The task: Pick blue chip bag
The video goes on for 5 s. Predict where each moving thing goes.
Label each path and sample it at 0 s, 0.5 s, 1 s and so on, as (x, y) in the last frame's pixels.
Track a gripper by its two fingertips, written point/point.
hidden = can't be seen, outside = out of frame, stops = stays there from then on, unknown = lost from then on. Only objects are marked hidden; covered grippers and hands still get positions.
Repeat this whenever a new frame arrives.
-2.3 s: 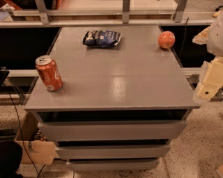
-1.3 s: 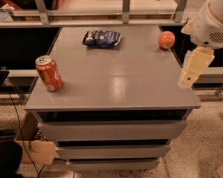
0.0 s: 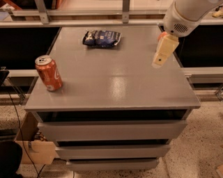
robot gripper with yellow fingers: (156, 66)/(163, 23) (150, 61)/(158, 19) (143, 54)/(152, 16) (137, 48)/(145, 13) (130, 45)/(137, 13) (124, 42)/(130, 13) (118, 42)/(125, 14) (113, 42)/(120, 15) (109, 43)/(115, 17) (105, 44)/(112, 19) (102, 45)/(109, 21)

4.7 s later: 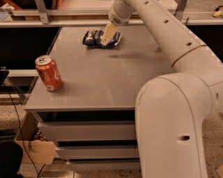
robot gripper with yellow fingers: (103, 44)/(110, 19) (101, 46)/(108, 21) (99, 47)/(105, 23) (96, 48)/(103, 24) (96, 46)/(102, 27) (97, 42)/(101, 30) (99, 37)/(101, 33) (100, 36)/(101, 32) (99, 36)/(101, 32) (99, 36)/(101, 32) (97, 42)/(102, 29)

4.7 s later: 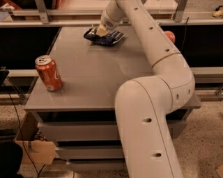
blue chip bag: (104, 37) (104, 37) (104, 37) (104, 37) (103, 37) (104, 36) (104, 36) (106, 32) (109, 23) (113, 15) (113, 12)
robot gripper with yellow fingers: (99, 37)/(101, 32) (96, 45)/(102, 27) (96, 47)/(102, 27) (96, 47)/(101, 29) (96, 46)/(101, 31) (98, 42)/(101, 32) (99, 38)/(102, 32) (102, 33)/(103, 30) (106, 23)/(107, 21) (109, 15)/(110, 13) (110, 13)/(111, 10)

